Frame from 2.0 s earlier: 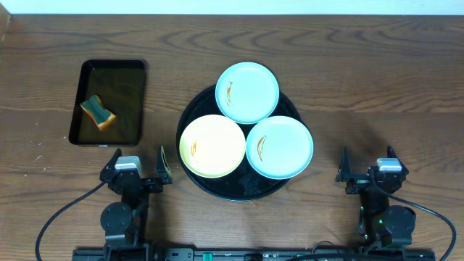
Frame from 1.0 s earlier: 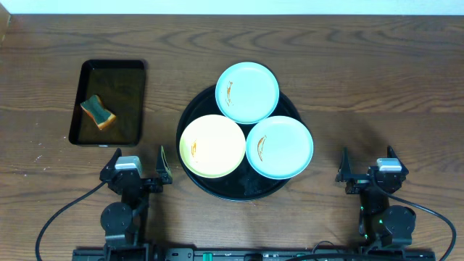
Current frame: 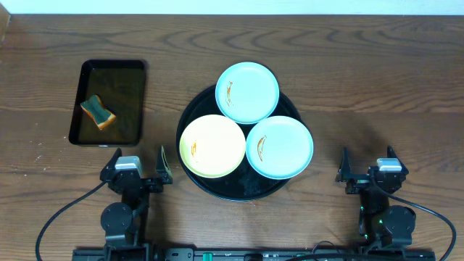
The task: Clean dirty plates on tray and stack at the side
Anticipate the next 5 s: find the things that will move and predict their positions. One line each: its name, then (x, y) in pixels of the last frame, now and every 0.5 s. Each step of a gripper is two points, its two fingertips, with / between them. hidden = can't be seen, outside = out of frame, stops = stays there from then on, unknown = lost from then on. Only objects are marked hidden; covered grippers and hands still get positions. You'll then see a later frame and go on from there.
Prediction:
robot's left gripper: (124, 142)/(165, 144) (153, 136)/(187, 155) (131, 124)/(172, 130) (122, 94)/(162, 87) (72, 83)/(106, 62) (81, 102)/(104, 77) (86, 110)/(106, 88) (92, 113)/(110, 93) (93, 115)/(113, 97) (89, 109)/(109, 91) (98, 108)/(106, 101)

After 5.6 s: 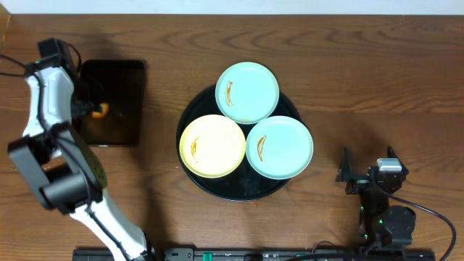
green and orange sponge: (96, 105) (90, 90) (94, 75) (88, 51) (82, 41) (84, 44) (85, 46) (85, 46) (108, 80) (83, 44) (102, 81)
robot's left gripper: (95, 92)/(96, 91) (88, 78)/(89, 77) (98, 62)/(99, 61) (82, 35)/(83, 34) (82, 31)/(84, 30) (85, 36)/(87, 35) (85, 36)/(87, 35) (84, 37)/(85, 36) (106, 69)/(108, 68) (84, 42)/(85, 41) (68, 29)/(70, 29)

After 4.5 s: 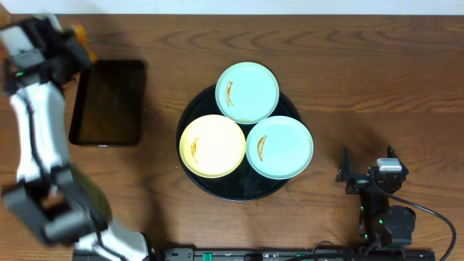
green and orange sponge: (83, 44) (102, 81) (110, 98) (78, 67) (74, 78) (61, 53) (121, 85) (166, 108) (188, 121) (195, 128) (200, 133)
robot's left gripper: (84, 42)/(85, 41) (68, 29)/(70, 29) (109, 89)/(110, 88) (43, 28)/(45, 28) (74, 58)/(76, 57) (71, 58)/(72, 57) (127, 72)/(128, 71) (188, 101)/(189, 101) (199, 118)/(201, 117) (209, 128)/(211, 128) (208, 127)/(209, 126)
robot's right gripper: (346, 149)/(387, 148) (346, 149)/(387, 148) (346, 149)/(387, 148) (346, 149)/(387, 148) (346, 149)/(387, 148) (347, 148)/(388, 148) (354, 143)/(397, 145) (324, 145)/(365, 122) (290, 83)/(310, 65) (254, 93)/(270, 88) (250, 121)/(256, 121)

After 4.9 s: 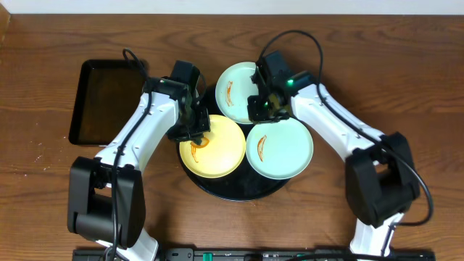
green and orange sponge: (200, 133) (201, 133) (202, 133) (203, 133) (207, 138) (210, 143) (198, 147) (194, 146) (213, 138) (207, 135) (215, 139)
robot's left gripper: (207, 128)/(209, 127) (208, 124)/(210, 124) (209, 123)/(210, 123) (211, 125)/(212, 124) (214, 139)/(216, 139) (219, 140)/(221, 140) (211, 145)/(213, 144) (196, 142)/(198, 141) (221, 135)/(223, 135) (204, 131)/(205, 131) (201, 138)/(203, 138)
robot's right gripper: (250, 118)/(257, 117) (235, 128)/(246, 127) (234, 134)/(244, 133) (239, 135)/(240, 134) stops

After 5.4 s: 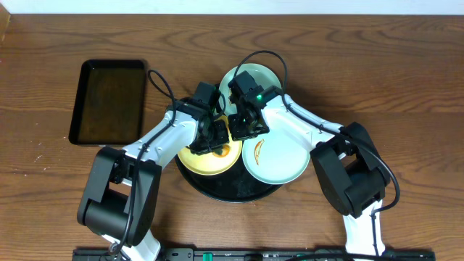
green and orange sponge: (221, 142) (198, 148) (184, 136) (181, 127) (180, 126) (180, 126) (171, 127) (152, 127) (162, 125) hidden hidden
yellow plate: (209, 144) (208, 143) (208, 142) (217, 134) (231, 122) (246, 109) (248, 93) (252, 90) (241, 90) (235, 93) (234, 95)
robot's left gripper: (229, 138)/(230, 138) (205, 152)/(206, 151) (187, 136)/(188, 135) (179, 111)/(181, 110) (179, 114)/(181, 114) (182, 119)/(184, 119) (174, 118)/(176, 118) (154, 117)/(155, 117) (164, 116)/(165, 115) (137, 91)/(138, 91) (99, 95)/(100, 94)
robot's right gripper: (238, 135)/(238, 135) (238, 135)/(238, 135) (237, 135)/(237, 135) (236, 116)/(236, 116) (267, 84)/(267, 84) (283, 74)/(283, 74) (266, 79)/(266, 79) (267, 74)/(267, 74) (255, 77)/(255, 77) (249, 82)/(249, 82) (245, 74)/(245, 74)

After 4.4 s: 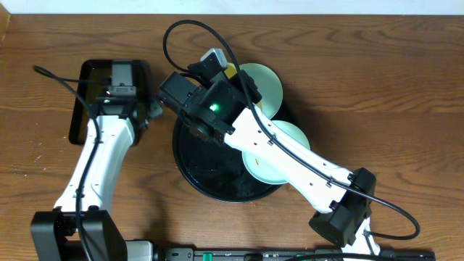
yellow plate: (235, 93) (238, 91) (221, 110) (238, 101) (304, 88) (346, 89) (339, 101) stops
robot's left gripper: (148, 100)/(149, 99) (105, 94)/(107, 93) (98, 102)/(99, 101) (99, 104)/(100, 103) (99, 104)/(100, 103) (98, 103)/(100, 103) (98, 103)/(100, 102) (97, 87)/(98, 86) (170, 96)/(171, 96) (184, 105)/(185, 105) (183, 106)/(185, 106)
robot's right gripper: (250, 80)/(250, 80) (251, 75)/(251, 75) (226, 85)/(226, 85) (245, 86)/(245, 86) (349, 75)/(349, 75) (380, 92)/(380, 92) (361, 107)/(377, 113) (307, 61)/(339, 66) (272, 77)/(294, 80) (278, 88)/(291, 87) (276, 94)/(287, 92)

